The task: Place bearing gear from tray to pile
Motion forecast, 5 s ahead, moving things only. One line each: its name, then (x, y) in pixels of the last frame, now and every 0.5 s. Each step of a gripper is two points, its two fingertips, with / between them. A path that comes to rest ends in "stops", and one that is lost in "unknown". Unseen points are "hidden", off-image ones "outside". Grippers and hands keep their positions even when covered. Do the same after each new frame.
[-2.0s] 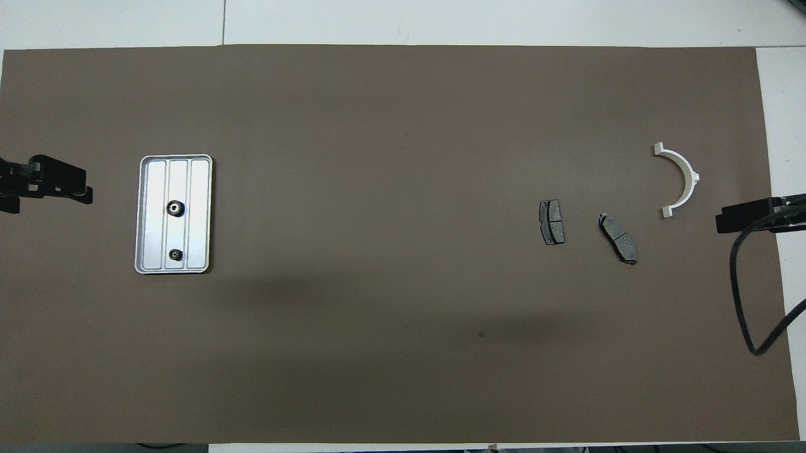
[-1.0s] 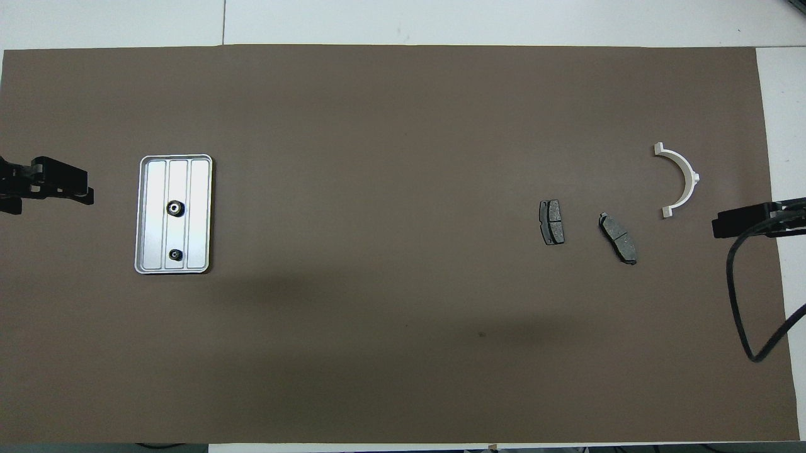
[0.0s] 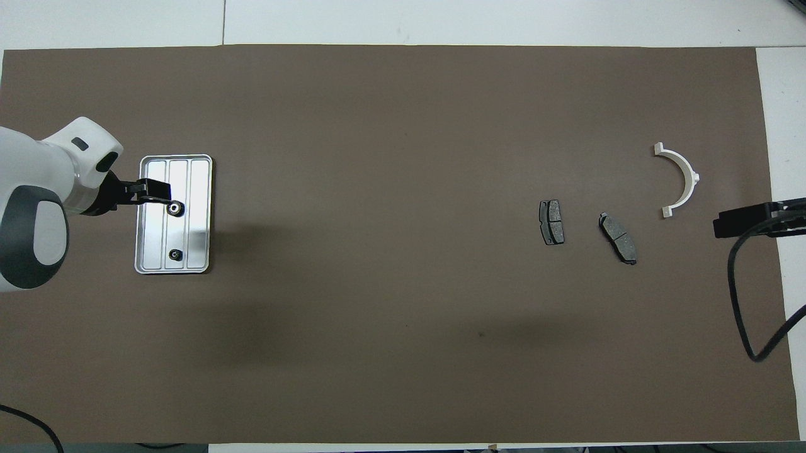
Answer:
robot's left gripper: (164, 197)/(114, 203) (186, 204)/(141, 209) (191, 203)/(147, 208) (185, 204)/(156, 208) (184, 204)/(157, 208) (181, 206)/(163, 208) (188, 196)/(172, 199) (289, 193)/(273, 201) (381, 208)/(367, 217) (379, 212)/(366, 221) (376, 218)/(363, 227)
robot's right gripper: (797, 223)/(721, 228) (795, 222)/(719, 228) (794, 222)/(718, 228) (792, 222)/(716, 229) (789, 222)/(713, 229) (789, 222)/(713, 229) (789, 222)/(713, 229) (789, 222)/(713, 229) (792, 222)/(715, 229) (789, 226)/(712, 225) (781, 228)/(704, 224)

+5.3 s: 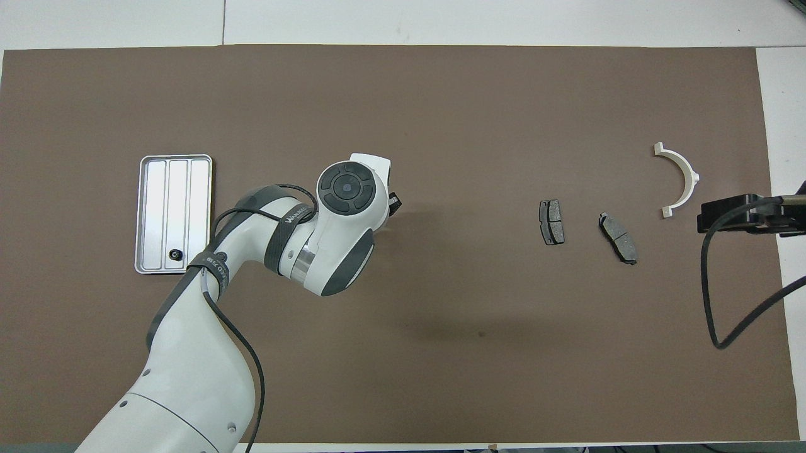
robot's left gripper: (376, 218)/(363, 227) (372, 204)/(337, 226) (270, 183)/(223, 200) (209, 190)/(164, 198) (181, 218)/(145, 222) (184, 240)/(159, 243) (181, 243)/(157, 246) (184, 247)/(161, 250) (185, 251)/(162, 254) (181, 253)/(167, 255) (178, 236)/(166, 238)
robot's right gripper: (781, 228)/(704, 224) (781, 229)/(703, 222) (711, 240)/(638, 223) (588, 237)/(529, 212) (471, 236)/(428, 208) (411, 234)/(373, 209) (397, 226)/(359, 202) (388, 231)/(349, 212) (388, 230)/(350, 212) (388, 231)/(353, 215) (377, 225)/(362, 218)

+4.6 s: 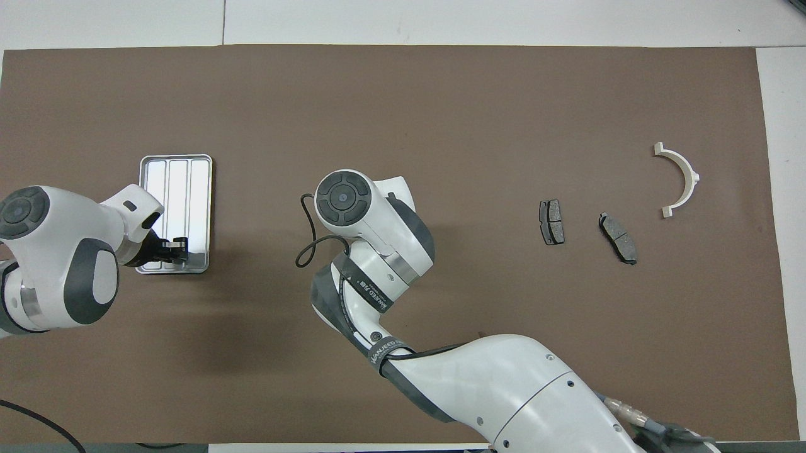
smaller black bearing gear: (175, 254) hidden hidden hidden hidden hidden hidden (355, 213) (355, 213) hidden hidden
robot's left gripper: (180, 253)/(168, 255) (177, 225)/(165, 228) (246, 211)/(235, 216) (332, 215)/(322, 221) (353, 207)/(343, 213) (359, 210)/(350, 216) (363, 204)/(340, 218) (297, 176)/(254, 200) (159, 199)/(102, 216) (112, 222)/(49, 231) (118, 218)/(55, 224)
robot's right gripper: (386, 230)/(355, 216) (377, 225)/(362, 218) (450, 183)/(431, 179) (622, 130)/(600, 132) (608, 142)/(590, 144) (590, 153)/(574, 154) (593, 153)/(566, 155) (591, 161)/(542, 158) (462, 218)/(416, 197) (392, 244)/(352, 222) (383, 241)/(346, 219)

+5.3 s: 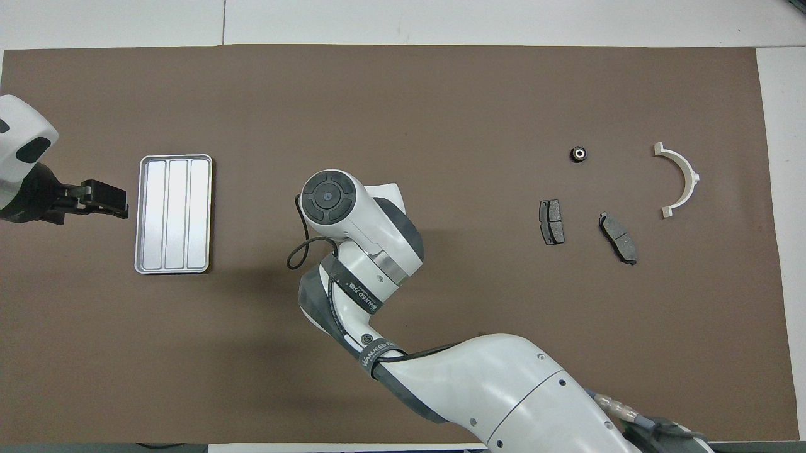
robot's left gripper: (121, 210)/(59, 216) (114, 212)/(52, 218) (113, 215)/(50, 221) (111, 212)/(47, 218) (99, 211)/(32, 217) stops
robot's right gripper: (383, 240)/(347, 219) (381, 233)/(345, 212) (379, 230)/(347, 212) (368, 222)/(356, 215) (387, 213)/(374, 206) (515, 140)/(498, 139) (633, 112)/(616, 115) (637, 137)/(622, 139) (627, 135)/(613, 137) (631, 132)/(605, 137) (657, 124)/(608, 133)

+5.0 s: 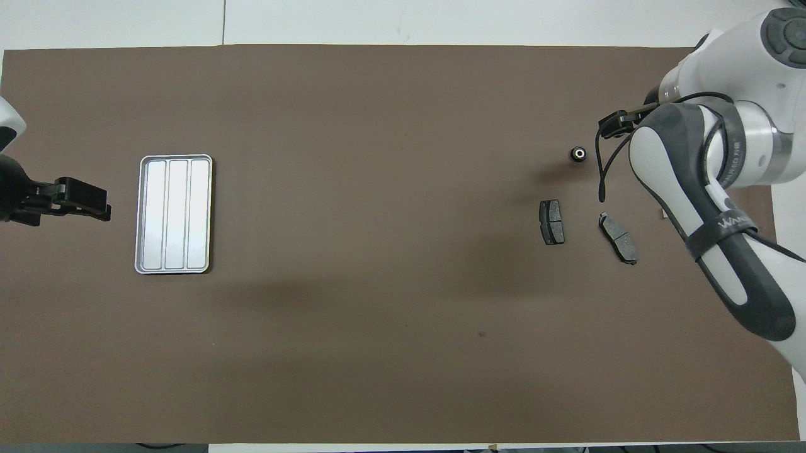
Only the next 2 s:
robot's right gripper: (656, 124)/(607, 133) (716, 129)/(653, 142) (786, 161)/(708, 175) outside/(742, 201) (788, 198)/(714, 208)

